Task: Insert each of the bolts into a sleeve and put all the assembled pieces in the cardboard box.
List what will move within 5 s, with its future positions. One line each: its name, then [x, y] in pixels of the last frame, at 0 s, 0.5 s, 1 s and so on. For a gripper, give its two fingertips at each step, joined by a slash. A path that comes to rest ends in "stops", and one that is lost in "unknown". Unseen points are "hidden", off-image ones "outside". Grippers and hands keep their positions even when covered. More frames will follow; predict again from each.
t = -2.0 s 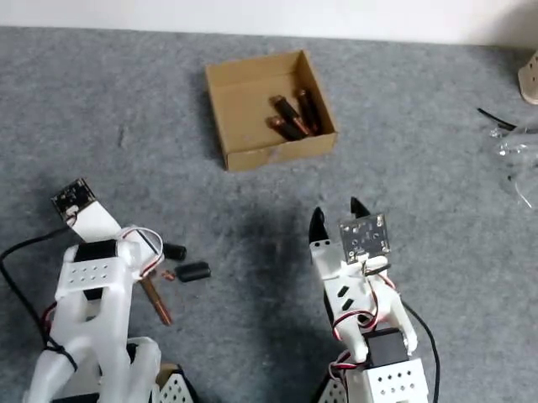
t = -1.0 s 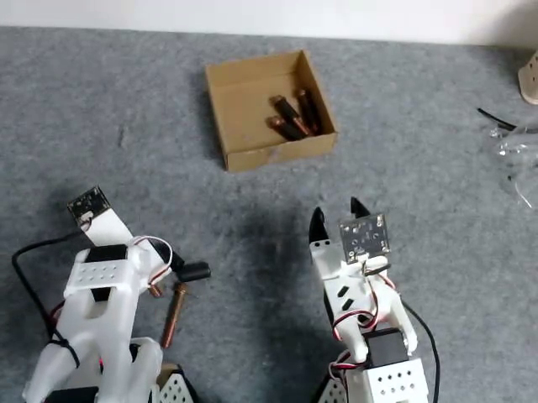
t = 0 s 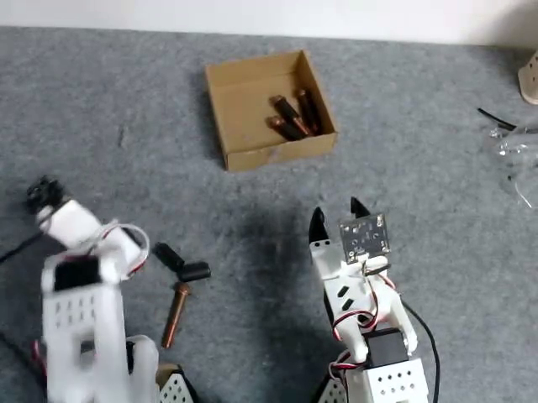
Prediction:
copper bolt: [105, 249] [94, 246] [84, 243] [66, 245] [38, 255] [15, 263] [15, 263] [17, 262] [24, 260] [31, 257] [55, 228]
black sleeve: [193, 271] [193, 271] [193, 271] [193, 271] hidden hidden hidden hidden hidden hidden [219, 257]
left gripper: [103, 257]/[113, 248] [95, 254]/[103, 245] [87, 251]/[94, 242] [72, 253]/[78, 243] [45, 263]/[51, 252] [24, 270]/[29, 259] [24, 270]/[29, 259] [25, 270]/[31, 258] [31, 266]/[36, 255] [36, 263]/[42, 253] [58, 234]/[66, 225]
right gripper: [318, 208]/[353, 198] [300, 235]/[333, 216] [282, 262]/[314, 233] [258, 281]/[285, 246] [227, 287]/[245, 252] [197, 291]/[207, 256] [191, 285]/[199, 259] [192, 280]/[199, 261] [200, 275]/[209, 258] [208, 269]/[219, 256] [213, 260]/[226, 247]

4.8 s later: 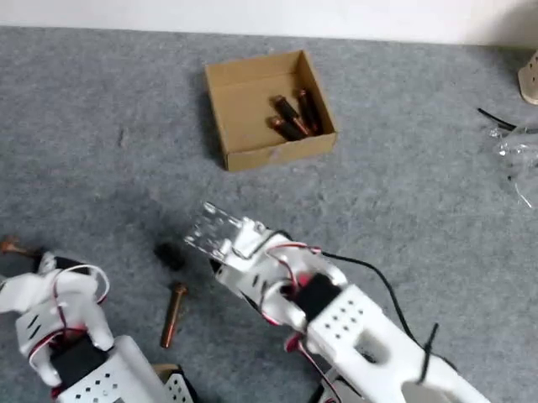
copper bolt: [35, 255] [84, 187] [135, 165] [187, 174] [209, 181] [211, 187] [214, 192] [220, 197] [223, 202] [226, 204] [235, 204]
black sleeve: [219, 264] [220, 246] [225, 238] [231, 238] [236, 236] [239, 233] [242, 230] [243, 231] [244, 233] [247, 231] [251, 227]
left gripper: [39, 261]/[45, 251] [87, 193]/[98, 185] [137, 172]/[149, 165] [188, 182]/[201, 177] [209, 189]/[222, 185] [210, 195]/[223, 191] [212, 200]/[225, 197] [217, 204]/[230, 201] [219, 205]/[233, 203] [223, 208]/[237, 205] [228, 209]/[246, 206]
right gripper: [213, 266]/[224, 254] [214, 251]/[227, 237] [218, 246]/[232, 229] [222, 248]/[238, 227] [225, 248]/[243, 225] [229, 246]/[248, 223] [232, 245]/[252, 221] [233, 247]/[254, 223] [235, 248]/[255, 223] [238, 244]/[257, 221] [244, 238]/[260, 216]

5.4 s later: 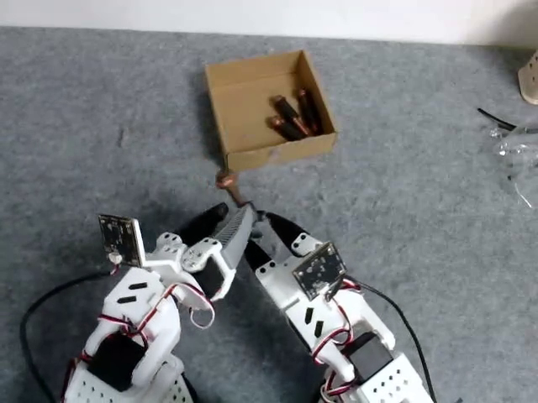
copper bolt: [240, 201] [246, 209] [253, 217] [255, 218] [255, 218] [273, 212] [294, 186] [294, 145] [299, 112] [294, 111] [293, 111]
black sleeve: [252, 224] [253, 222] [254, 220] [255, 220] [255, 220] [273, 214] [294, 189] [294, 147] [300, 114] [295, 111] [292, 110]
left gripper: [224, 207]/[250, 204] [221, 209]/[258, 209] [218, 211]/[265, 213] [172, 202]/[197, 201] [154, 198]/[162, 197] [152, 192]/[158, 192] stops
right gripper: [245, 234]/[263, 214] [245, 229]/[264, 211] [244, 223]/[264, 209] [244, 222]/[264, 208] [244, 222]/[264, 208] [262, 213]/[282, 202] [284, 189]/[305, 181] [284, 150]/[305, 144] [290, 117]/[309, 112] [285, 114]/[304, 109] [282, 114]/[303, 108]

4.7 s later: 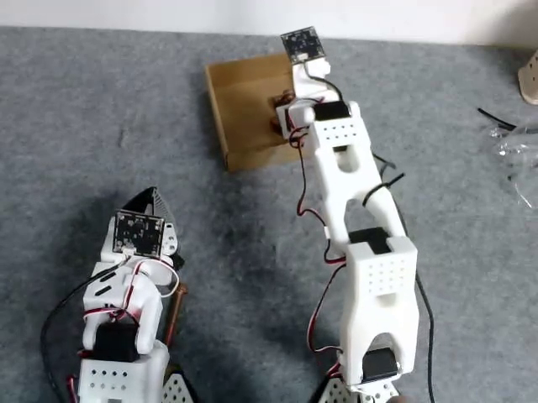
left gripper: [151, 189]/[157, 189] [151, 188]/[157, 188] [150, 187]/[156, 187] [150, 187]/[156, 187] [149, 187]/[155, 187] [146, 187]/[152, 187] [136, 188]/[142, 188] [128, 191]/[134, 191] [119, 193]/[126, 193] [117, 204]/[125, 204] [117, 217]/[125, 217]
right gripper: [283, 113]/[302, 107] [282, 115]/[303, 109] [282, 114]/[305, 107] [286, 110]/[309, 104] [288, 112]/[314, 106] [282, 128]/[314, 119] [273, 211]/[303, 193] [274, 231]/[302, 213] [274, 251]/[301, 234] [273, 249]/[302, 233] [272, 242]/[303, 227]

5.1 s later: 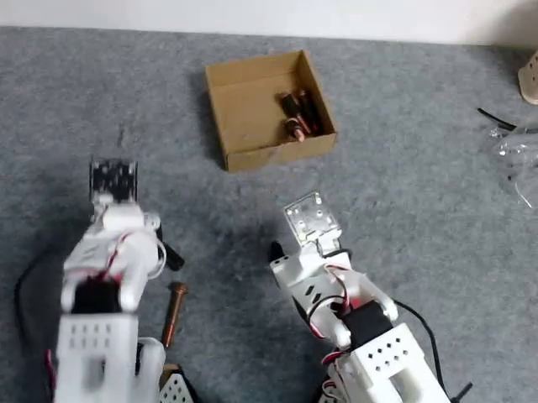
black sleeve: [170, 257] [170, 257] hidden hidden hidden hidden hidden hidden hidden hidden [263, 263]
left gripper: [119, 220]/[129, 219] [132, 237]/[150, 230] [153, 253]/[176, 244] [157, 259]/[180, 245] [157, 263]/[178, 247] [157, 267]/[177, 249] [166, 265]/[179, 254] [169, 263]/[183, 253] [196, 260]/[212, 254] [241, 261]/[259, 262] [253, 265]/[275, 267]
right gripper: [275, 243]/[306, 227] [276, 241]/[307, 225] [276, 240]/[307, 225] [276, 240]/[307, 225] [276, 240]/[307, 225] [276, 240]/[307, 225] [276, 240]/[307, 225] [276, 240]/[307, 225] [284, 236]/[316, 222] [308, 222]/[343, 213] [325, 211]/[361, 207]

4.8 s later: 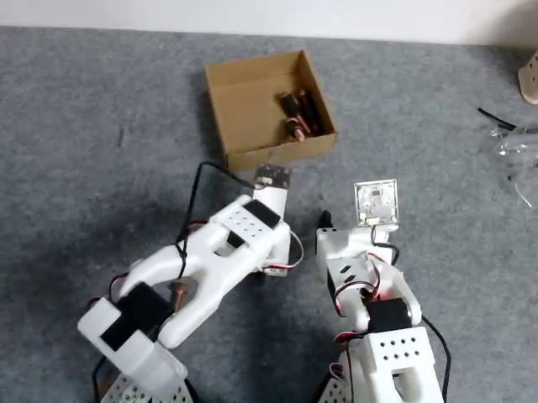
copper bolt: [174, 314] [174, 314] [174, 314] [174, 314] [174, 314] [174, 315] [175, 306] [165, 275] [146, 250] [133, 246] [131, 248]
left gripper: [253, 269]/[272, 270] [254, 259]/[279, 262] [232, 274]/[258, 278] [181, 303]/[204, 310] [169, 312]/[192, 316] [166, 316]/[184, 319] [169, 308]/[181, 309] [160, 279]/[171, 278] [141, 255]/[152, 252] [129, 253]/[140, 245] [129, 254]/[138, 246]
right gripper: [325, 211]/[361, 207] [324, 211]/[360, 207] [324, 207]/[360, 204] [324, 206]/[360, 202] [324, 206]/[360, 202] [324, 206]/[360, 202] [324, 206]/[360, 202] [323, 206]/[359, 202] [312, 211]/[348, 206] [290, 226]/[324, 215] [282, 233]/[317, 221]

